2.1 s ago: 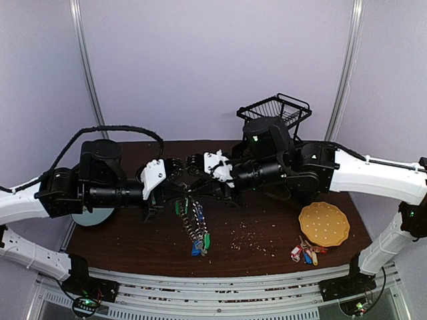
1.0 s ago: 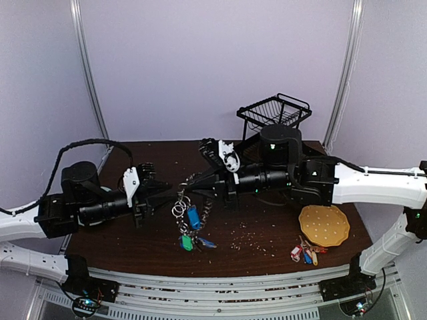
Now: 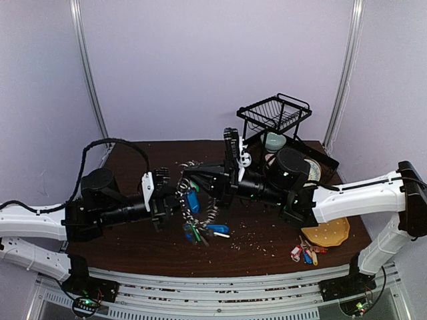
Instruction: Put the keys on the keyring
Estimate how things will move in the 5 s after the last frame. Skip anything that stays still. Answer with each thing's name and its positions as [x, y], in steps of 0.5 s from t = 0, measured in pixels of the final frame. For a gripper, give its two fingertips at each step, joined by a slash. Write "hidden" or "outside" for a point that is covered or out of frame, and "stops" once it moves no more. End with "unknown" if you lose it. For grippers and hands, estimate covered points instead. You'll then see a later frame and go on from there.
metal keyring disc with tagged keys: [198, 199] [208, 183] [202, 186] [201, 185] [199, 180] [197, 197] [199, 223] [202, 216] [198, 211] [194, 210] [205, 215]
left gripper: [183, 191]/[183, 201] [170, 177]/[179, 192] [183, 176]/[197, 194] [192, 178]/[195, 183] [192, 179]/[194, 182] [193, 196]/[194, 199] [192, 224]/[193, 228] [189, 220]/[189, 223] [187, 215]/[187, 218] [185, 213]/[186, 215] [184, 208]/[187, 219]
right gripper: [183, 171]/[183, 174] [201, 163]/[200, 165] [203, 163]/[202, 165] [200, 166]/[199, 168] [199, 167]/[199, 170] [201, 183]/[201, 186] [203, 210]/[204, 213] [219, 201]/[219, 204] [205, 201]/[205, 204] [199, 199]/[199, 202] [203, 199]/[204, 202]

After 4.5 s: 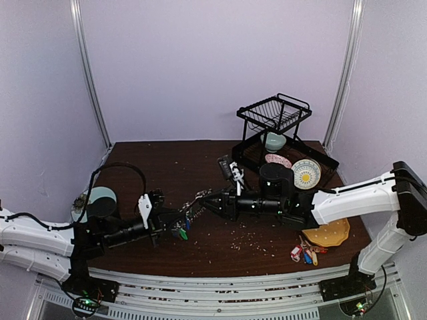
metal keyring disc with tagged keys: [193, 210] [205, 215] [216, 222] [220, 234] [214, 232] [200, 229] [199, 229] [199, 228] [203, 226] [198, 222] [198, 228]
left gripper: [185, 213]/[185, 215] [184, 208]/[187, 219] [185, 206]/[189, 223] [196, 212]/[198, 225] [198, 206]/[200, 215] [199, 202]/[199, 207] [198, 201]/[198, 206] [195, 205]/[195, 211] [196, 203]/[196, 207] [195, 202]/[195, 205] [194, 198]/[194, 200]
right gripper: [199, 199]/[199, 202] [204, 199]/[204, 202] [208, 200]/[209, 203] [211, 209]/[211, 211] [208, 207]/[208, 210] [202, 204]/[202, 208] [200, 204]/[200, 207] [199, 202]/[199, 205] [199, 200]/[199, 203] [198, 199]/[198, 203] [196, 196]/[196, 200]

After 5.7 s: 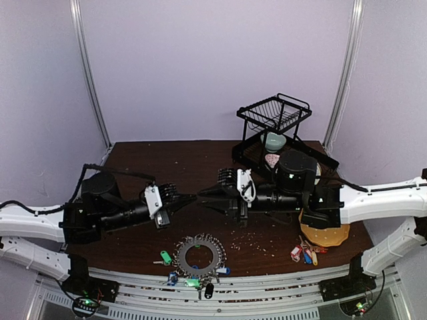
metal keyring disc with tagged keys: [199, 257] [199, 257] [199, 257] [198, 257] [198, 258] [196, 257] [198, 237] [193, 212] [176, 205] [183, 209] [188, 209]
left gripper: [197, 196]/[197, 198] [164, 199]/[170, 203] [153, 199]/[156, 202] [152, 199]/[154, 202] [152, 199]/[155, 201] [151, 196]/[154, 199] [156, 185]/[160, 192] [168, 181]/[170, 193] [175, 189]/[175, 204] [177, 194]/[178, 211] [179, 195]/[181, 211]
right gripper: [197, 193]/[198, 203] [195, 218]/[199, 222] [173, 244]/[180, 248] [174, 252]/[180, 255] [173, 253]/[178, 256] [173, 249]/[177, 251] [176, 212]/[177, 214] [181, 187]/[181, 190] [180, 183]/[180, 187] stops

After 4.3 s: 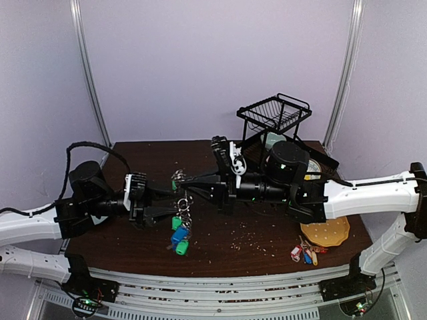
metal keyring disc with tagged keys: [181, 209] [187, 209] [192, 209] [183, 208] [184, 208] [191, 205] [191, 205] [190, 208] [191, 208] [189, 211] [187, 210]
left gripper: [177, 194]/[177, 211] [178, 195]/[180, 211] [179, 196]/[183, 211] [173, 191]/[175, 203] [160, 195]/[164, 211] [169, 201]/[172, 210] [171, 198]/[174, 208] [172, 195]/[175, 206] [175, 198]/[178, 204] [180, 201]/[182, 204] [186, 206]/[187, 209]

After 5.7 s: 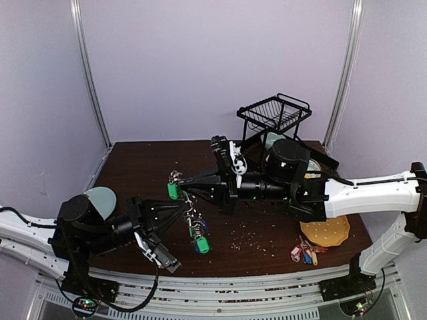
metal keyring disc with tagged keys: [189, 210] [198, 218] [201, 226] [199, 235] [197, 236] [202, 236] [204, 237] [201, 235] stops
left gripper: [187, 203]/[187, 206] [192, 204]/[193, 206] [194, 207]/[194, 210] [195, 216]/[195, 218] [196, 220]/[196, 223] [196, 220]/[196, 222] [196, 219]/[196, 221] [196, 217]/[196, 220] stops
right gripper: [179, 181]/[179, 185] [183, 187]/[184, 190] [195, 177]/[195, 186] [205, 192]/[207, 204] [206, 216]/[208, 226] [202, 216]/[203, 225] [206, 208]/[206, 217] [215, 198]/[215, 209] [214, 199]/[214, 210] [197, 214]/[197, 220] [195, 214]/[196, 219]

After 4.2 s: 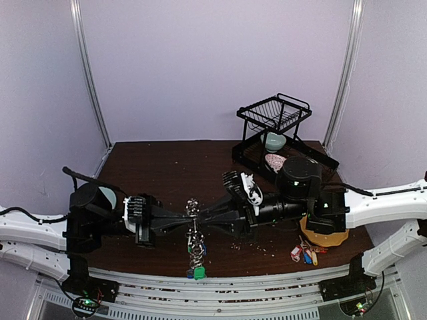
metal keyring disc with tagged keys: [195, 236] [197, 236] [199, 236] [211, 217] [208, 230] [209, 228] [207, 230] [204, 231] [200, 229] [197, 225] [203, 227]
left gripper: [194, 217]/[194, 219] [194, 216]/[194, 219] [193, 216]/[193, 219] [201, 203]/[202, 218] [197, 199]/[198, 213] [205, 210]/[205, 214] [202, 211]/[202, 214] [199, 213]/[199, 215] [195, 209]/[195, 212] [193, 208]/[193, 210] [197, 211]/[197, 214]
right gripper: [197, 214]/[198, 221] [196, 214]/[197, 219] [195, 215]/[196, 218] [202, 197]/[203, 201] [202, 209]/[203, 212] [206, 210]/[207, 213] [211, 203]/[211, 212] [223, 187]/[223, 201] [208, 196]/[208, 208] [197, 204]/[197, 212] [201, 208]/[201, 214]

